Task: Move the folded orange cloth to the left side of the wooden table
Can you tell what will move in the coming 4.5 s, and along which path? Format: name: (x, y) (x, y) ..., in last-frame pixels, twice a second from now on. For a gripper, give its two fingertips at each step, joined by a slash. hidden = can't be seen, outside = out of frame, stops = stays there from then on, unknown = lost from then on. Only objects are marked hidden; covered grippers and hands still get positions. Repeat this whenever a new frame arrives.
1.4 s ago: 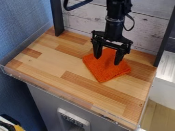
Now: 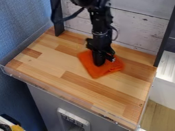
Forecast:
folded orange cloth: (100, 62) (85, 58) (70, 54) (68, 54) (66, 54) stops
black robot gripper: (97, 65)/(100, 66) (79, 60)/(81, 61) (60, 55)/(63, 56) (61, 51)/(69, 53) (61, 46)/(76, 51) (76, 41)/(95, 47) (90, 42)/(111, 48) (94, 43)/(117, 49) (99, 43)/(122, 49) (101, 42)/(124, 48)

